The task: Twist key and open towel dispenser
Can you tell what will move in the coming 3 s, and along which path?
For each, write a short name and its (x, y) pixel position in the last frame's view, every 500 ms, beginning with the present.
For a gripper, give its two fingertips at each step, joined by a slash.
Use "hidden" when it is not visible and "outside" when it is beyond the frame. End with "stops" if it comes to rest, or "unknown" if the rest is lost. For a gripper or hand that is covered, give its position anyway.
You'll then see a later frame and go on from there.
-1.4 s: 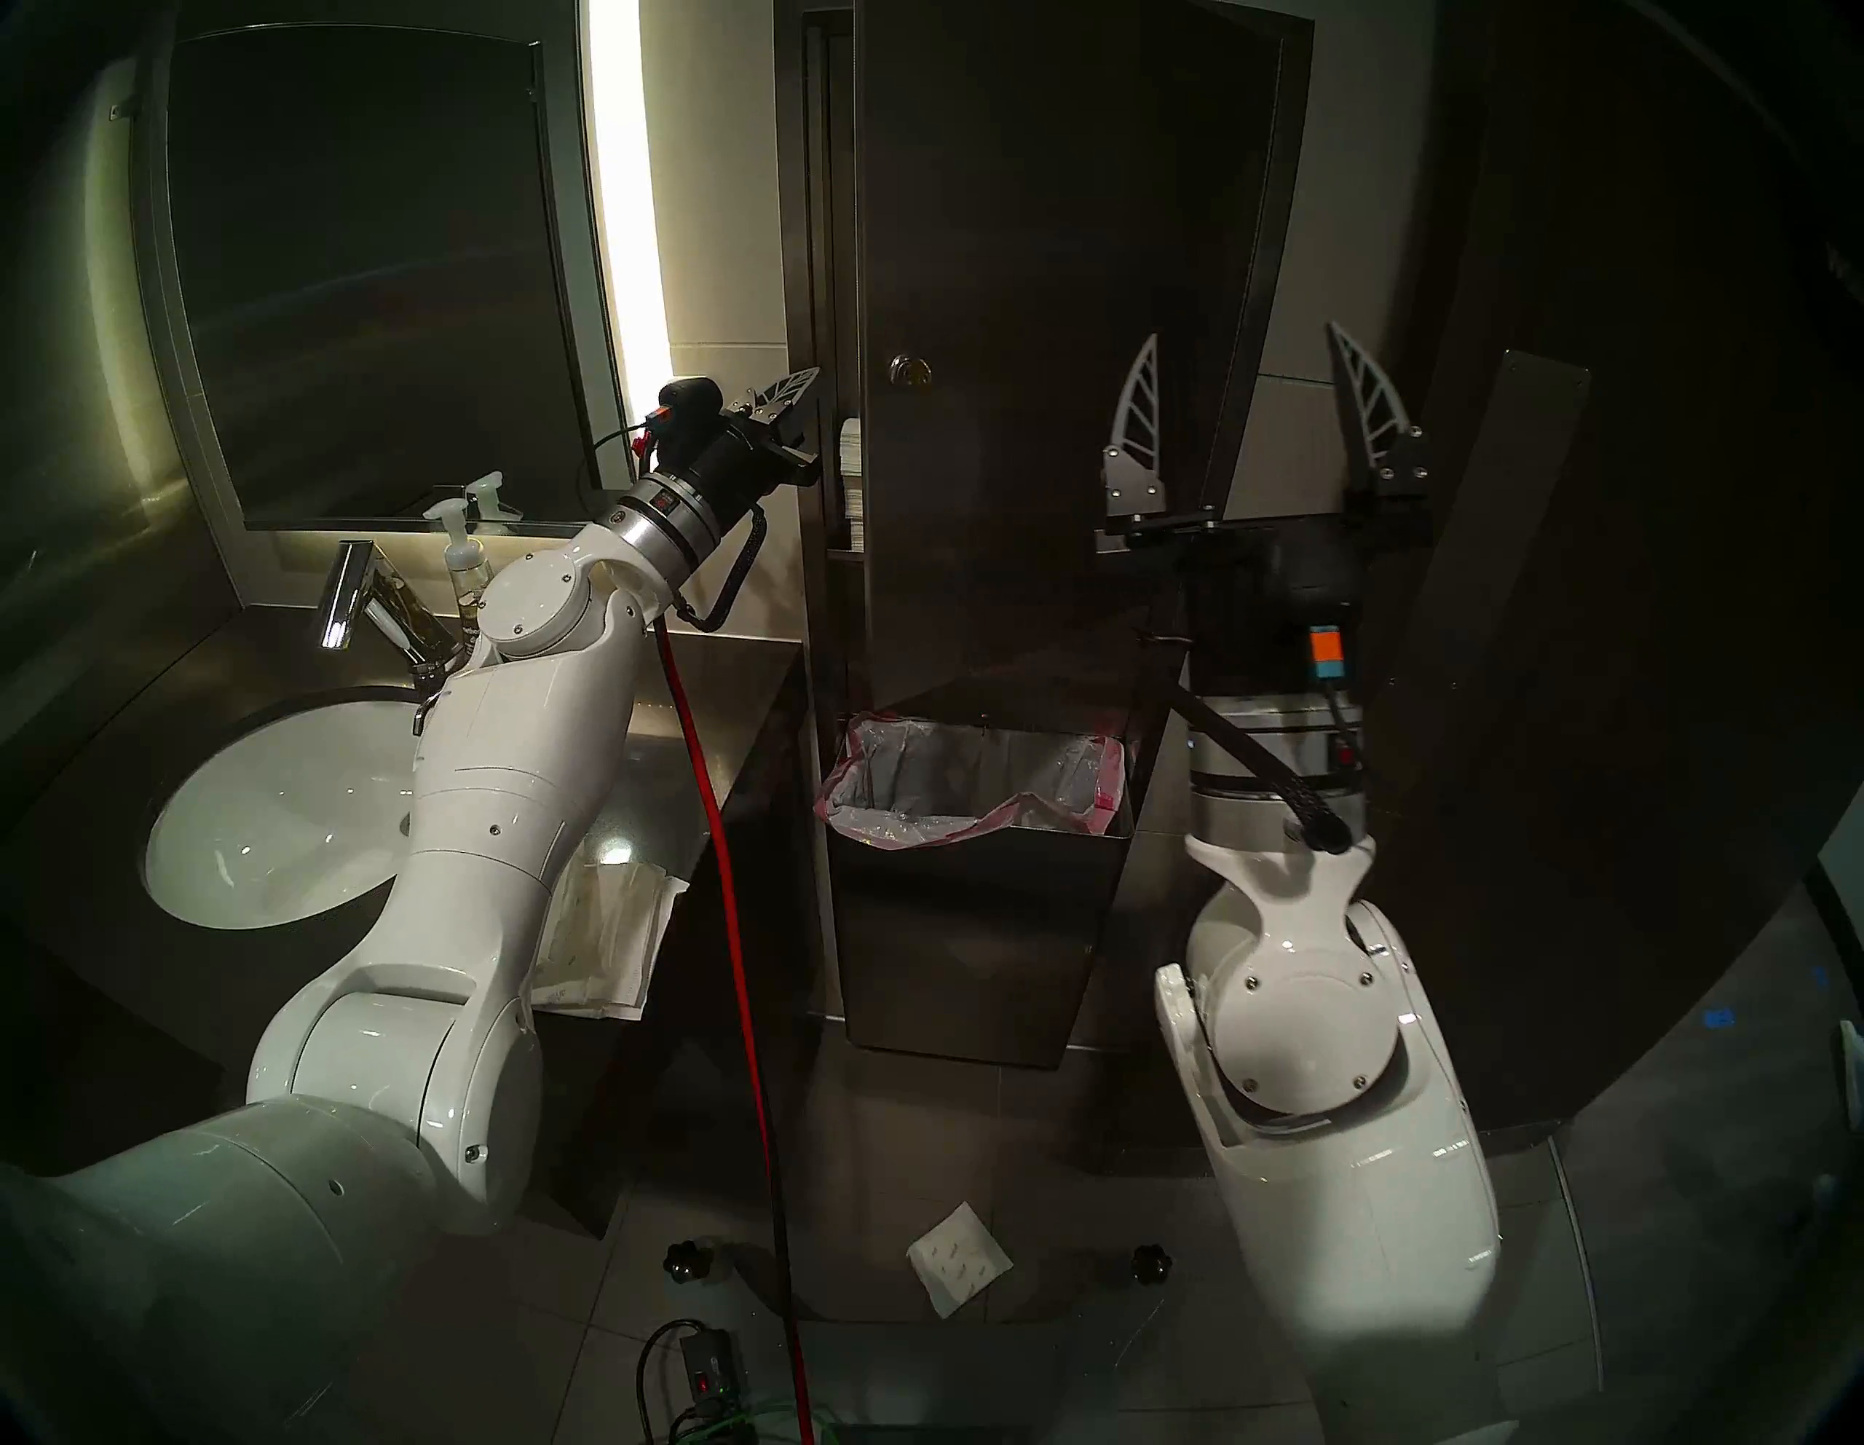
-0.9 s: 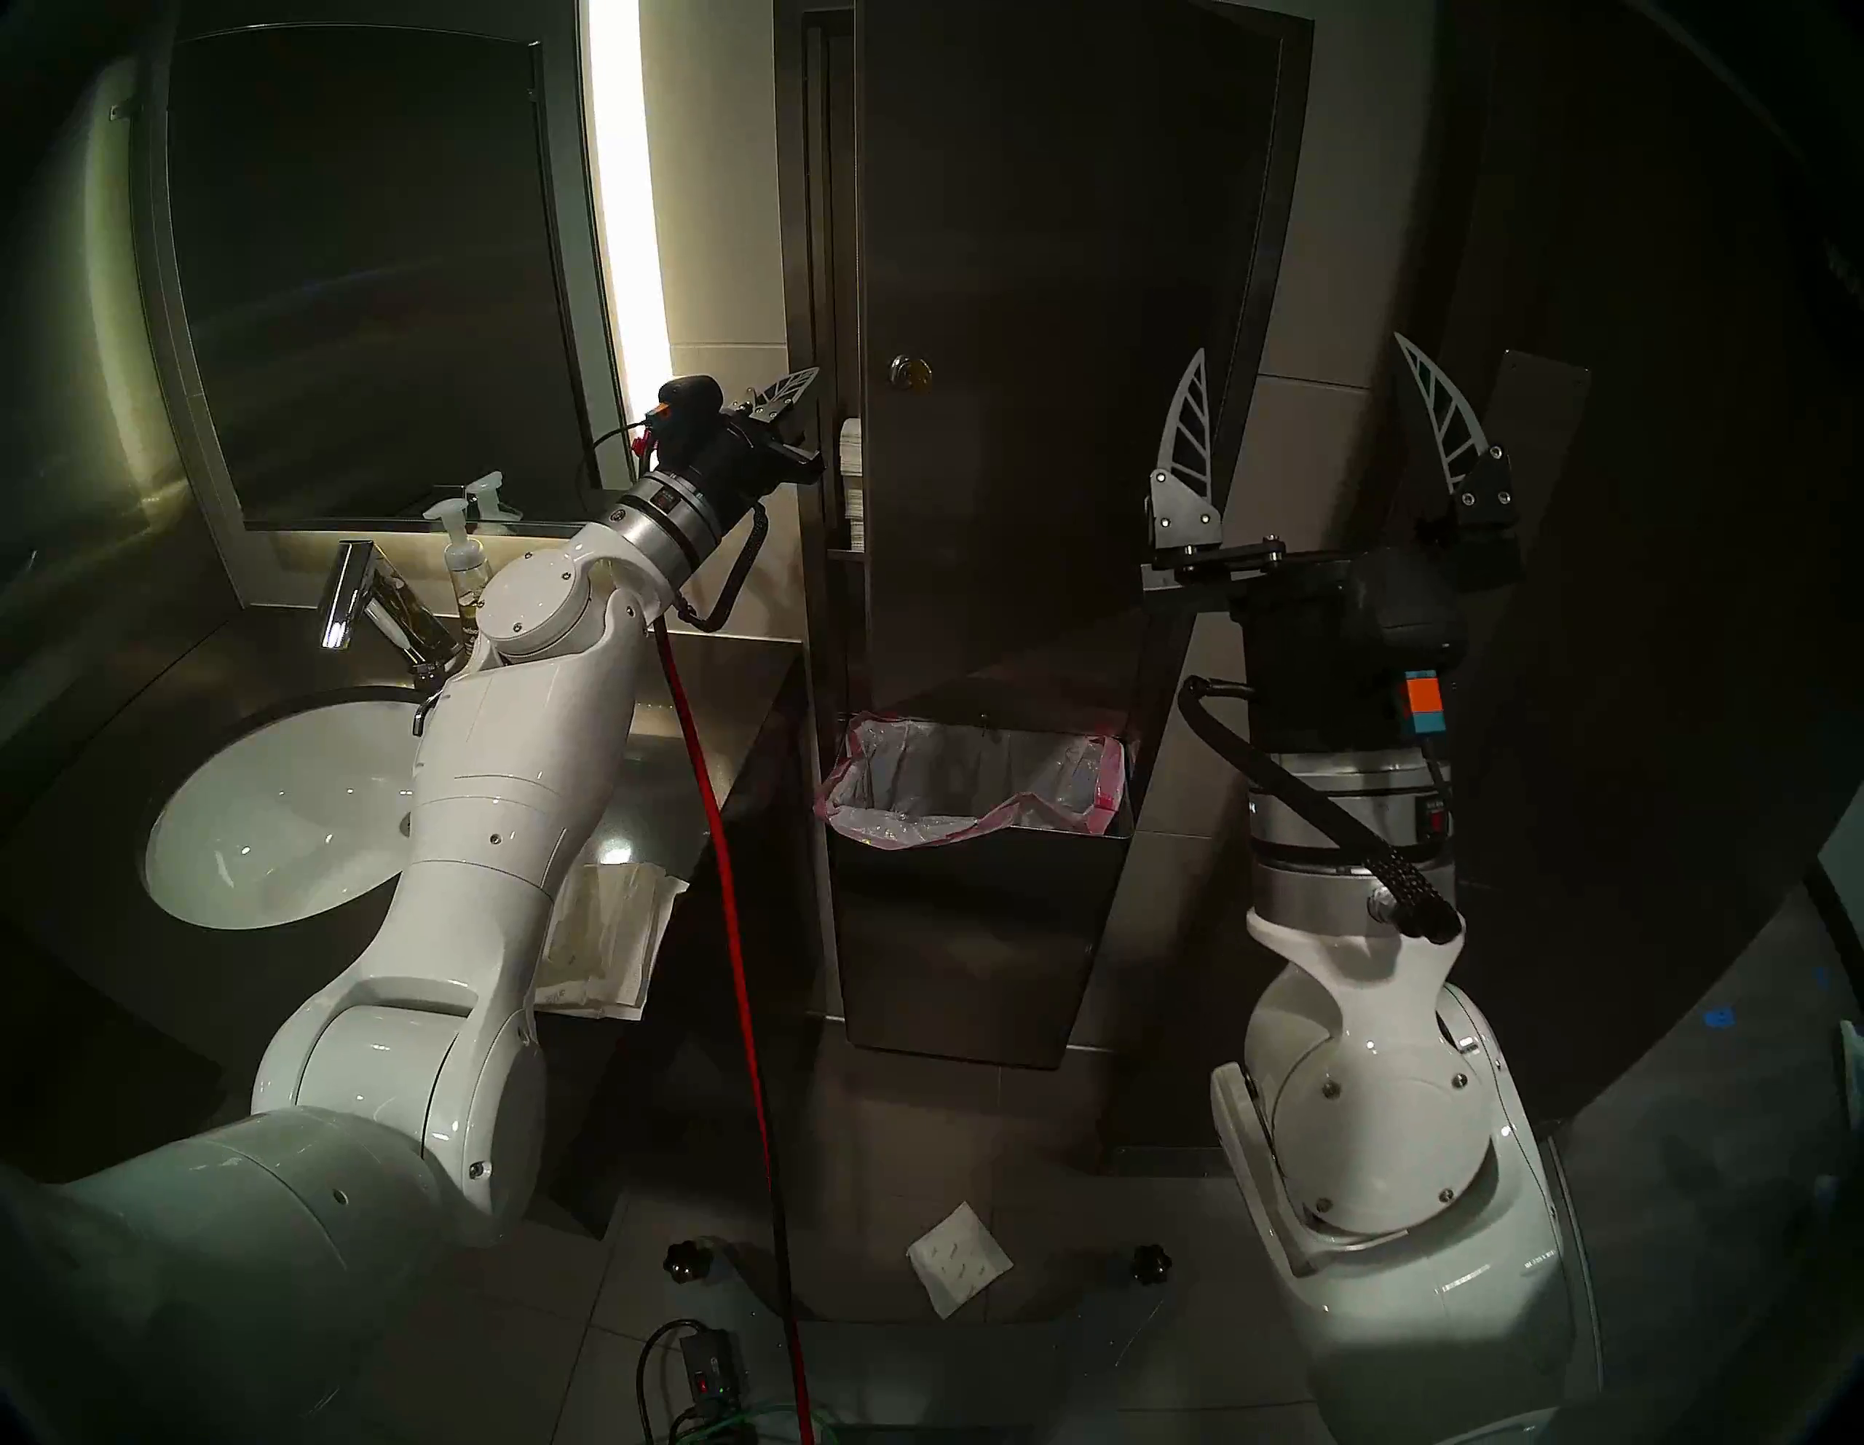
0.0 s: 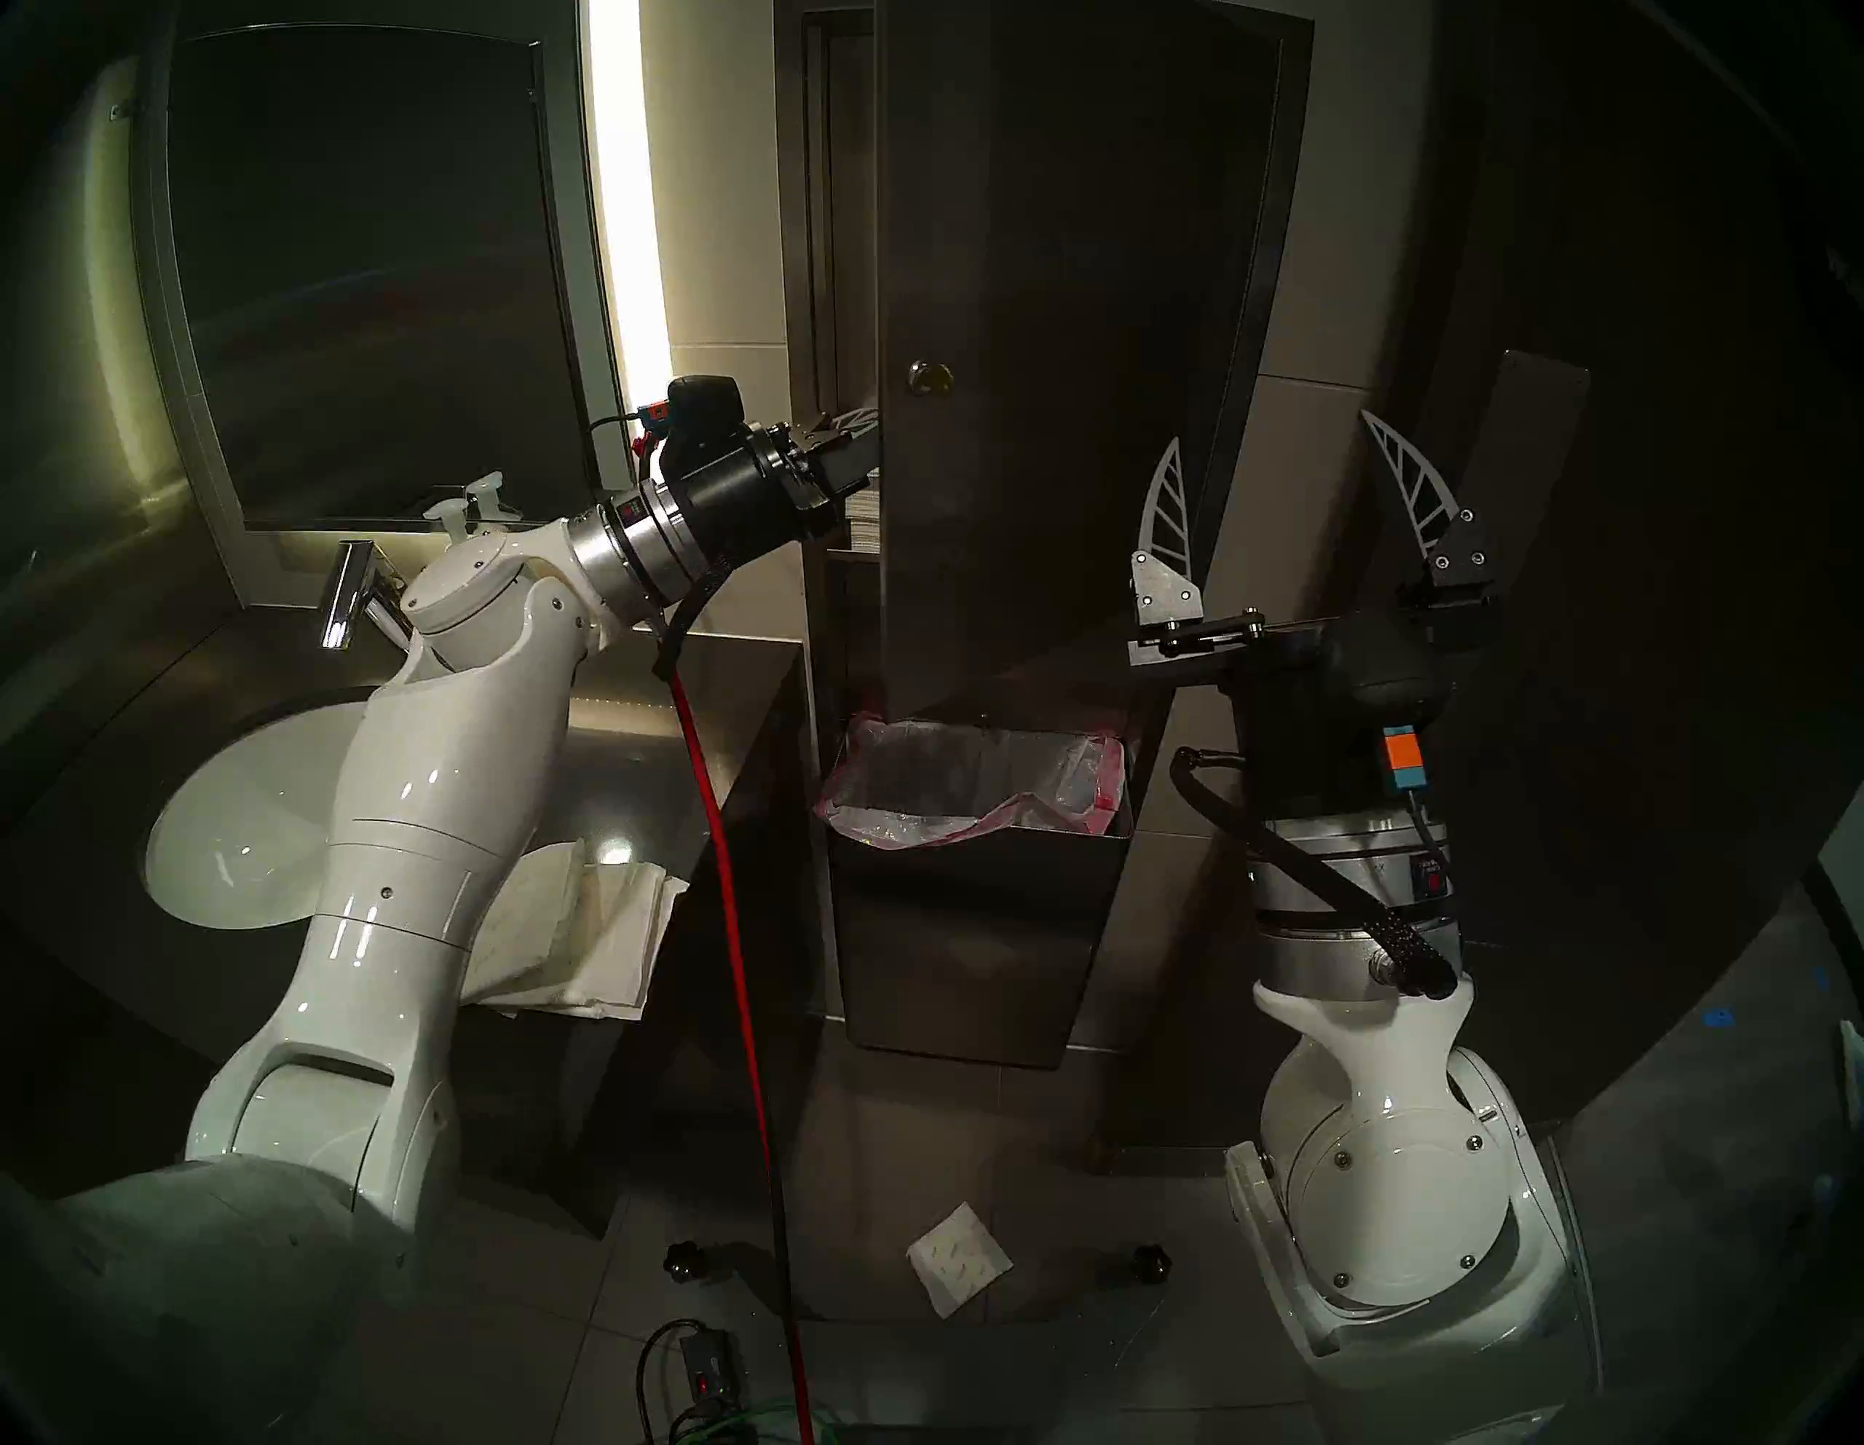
robot's left gripper: (870, 430)/(872, 432) (853, 460)/(853, 461) (823, 438)/(824, 439) (803, 430)/(805, 431) (663, 401)/(666, 401) (622, 416)/(625, 416) (632, 435)/(635, 435)

